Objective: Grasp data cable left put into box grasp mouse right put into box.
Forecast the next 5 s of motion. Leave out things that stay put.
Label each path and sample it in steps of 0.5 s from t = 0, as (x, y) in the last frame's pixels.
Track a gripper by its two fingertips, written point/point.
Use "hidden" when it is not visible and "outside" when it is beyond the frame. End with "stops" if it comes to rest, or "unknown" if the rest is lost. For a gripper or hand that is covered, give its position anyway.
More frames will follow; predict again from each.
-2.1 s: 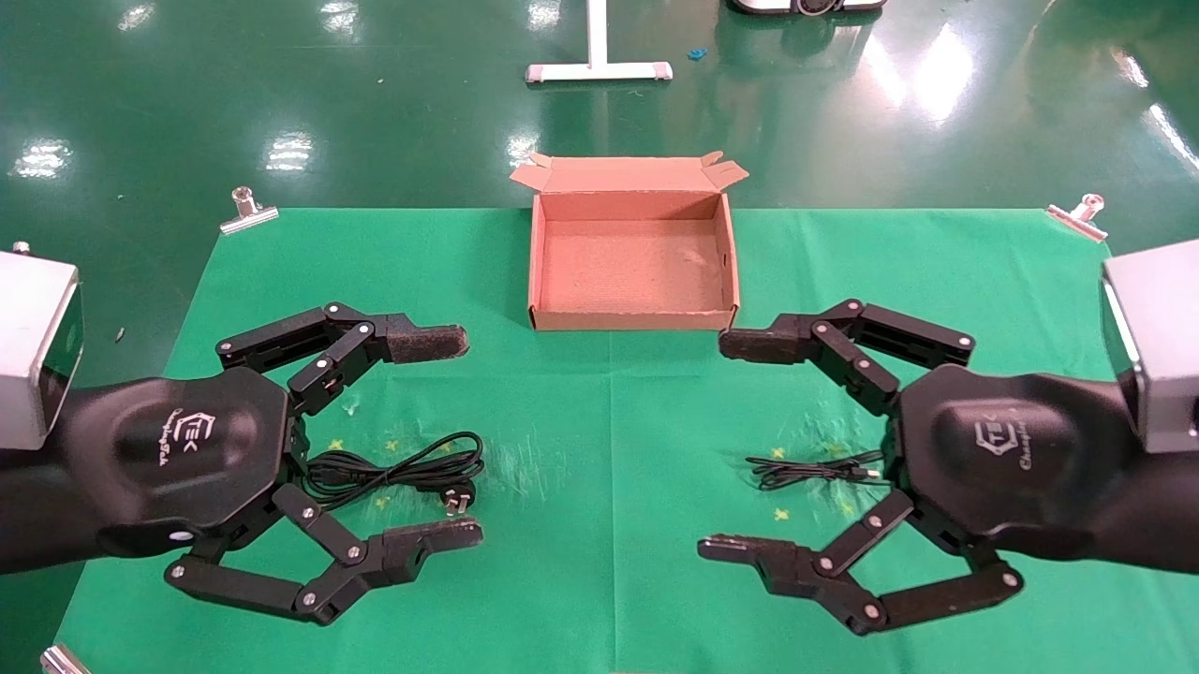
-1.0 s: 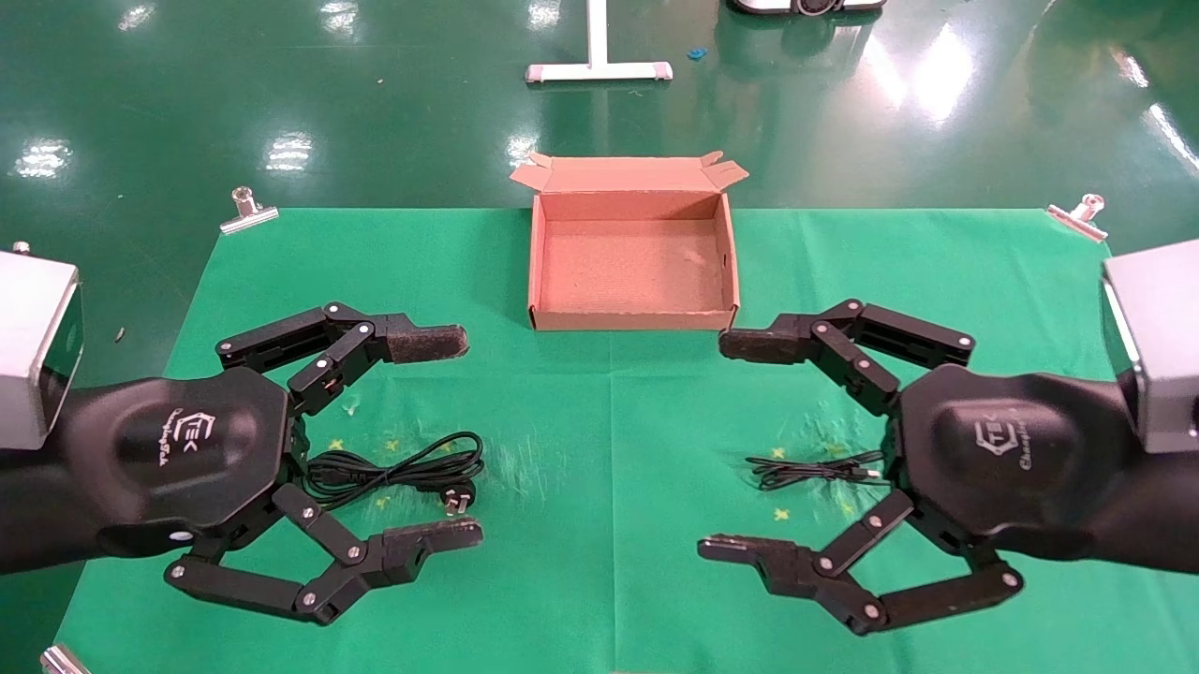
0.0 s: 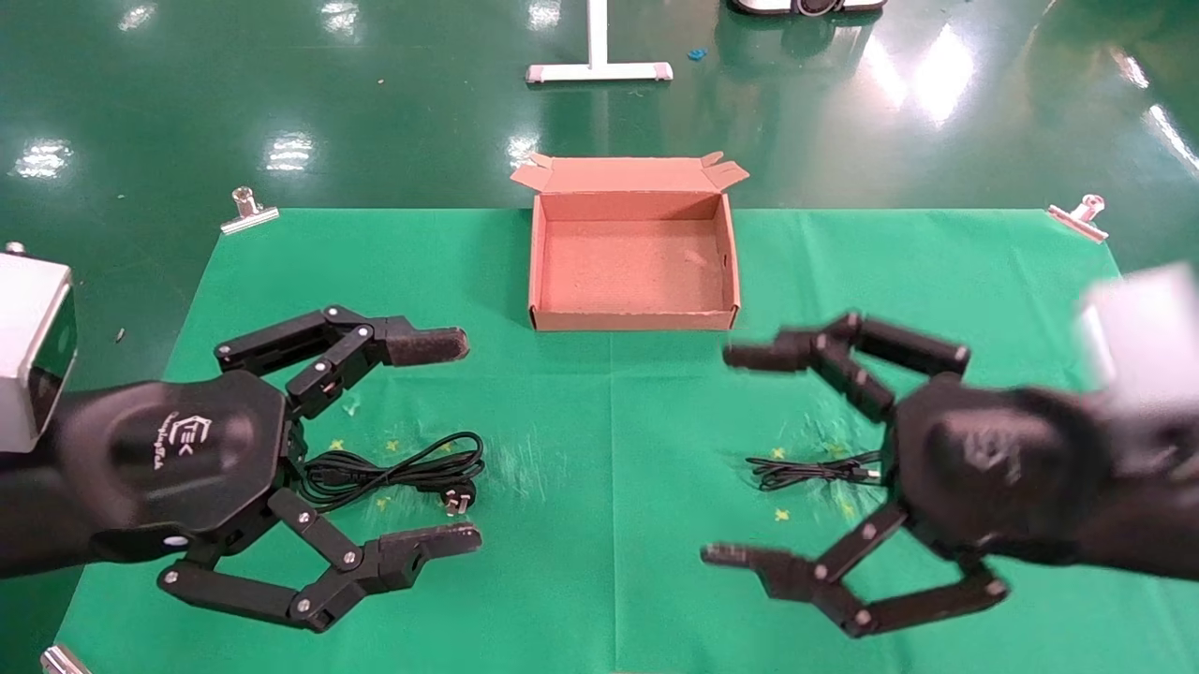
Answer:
coiled black power cable: (388, 474) (388, 474) (387, 473) (386, 472) (386, 472) (386, 472) (386, 472) (389, 466) (393, 453) (391, 445) (445, 394)
black wired mouse: (952, 438) (952, 438) (952, 438) (952, 438) (952, 438) (952, 438) (952, 438) (952, 438) (952, 437) (954, 434) (952, 406)
robot's left gripper: (467, 542)/(459, 394) (423, 568)/(424, 471) (392, 484)/(390, 408) (390, 482)/(387, 408) (390, 481)/(387, 408) (390, 481)/(387, 408) (390, 481)/(386, 408) (392, 477)/(389, 413) (396, 464)/(394, 426) (397, 451)/(396, 438) (419, 417)/(419, 406)
robot's right gripper: (738, 534)/(752, 394) (782, 525)/(799, 414) (795, 514)/(811, 406) (804, 510)/(820, 405) (836, 507)/(851, 420) (807, 496)/(824, 421) (805, 490)/(825, 420) (803, 487)/(821, 423) (801, 475)/(811, 435) (802, 461)/(806, 448) (813, 425)/(815, 420)

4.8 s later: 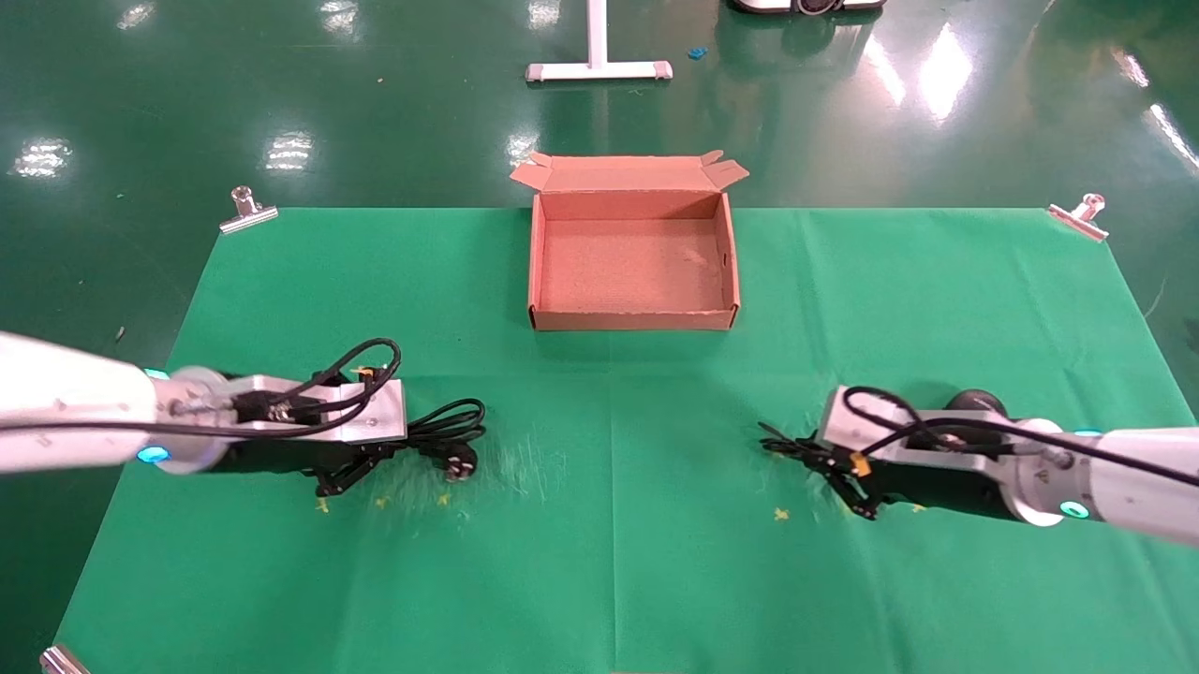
coiled black power cable: (390, 440) (527, 326) (637, 241) (637, 275) stops
black wired mouse: (955, 433) (946, 367) (942, 313) (959, 305) (879, 225) (631, 238) (637, 286) stops
robot's left gripper: (400, 449)/(400, 438) (505, 280)/(504, 268) (631, 235)/(631, 225) (625, 239)/(625, 226) (410, 111)/(400, 77) (320, 92)/(293, 25) (318, 100)/(284, 18) stops
robot's right gripper: (806, 450)/(808, 443) (854, 336)/(857, 331) (966, 205)/(970, 199) (982, 168)/(986, 162) (898, 107)/(902, 101) (669, 125)/(672, 119) (664, 206)/(666, 201) (685, 226)/(688, 217) (680, 279)/(692, 250) (670, 365)/(695, 307) (667, 426)/(697, 342)

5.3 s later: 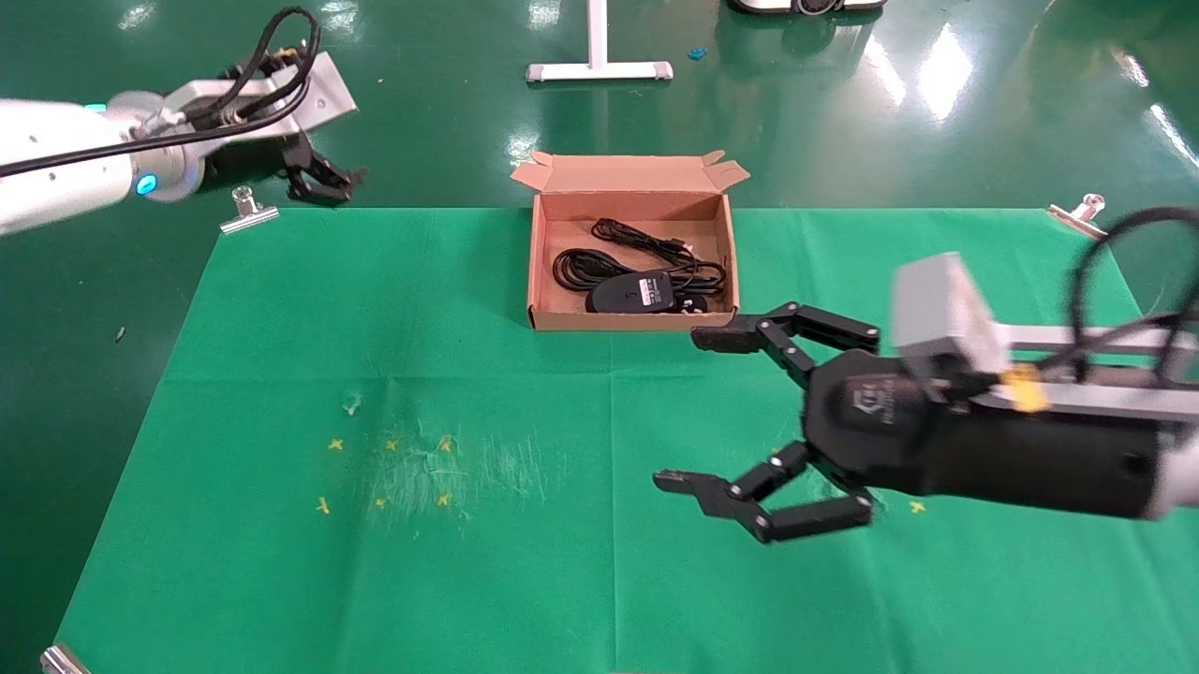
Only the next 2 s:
robot's left gripper: (348, 157)/(312, 80) (425, 263)/(387, 198) (481, 331)/(444, 263) (496, 407)/(468, 310) (451, 539)/(446, 376)
robot's right gripper: (677, 457)/(704, 356) (724, 515)/(739, 370) (733, 524)/(745, 371) stops

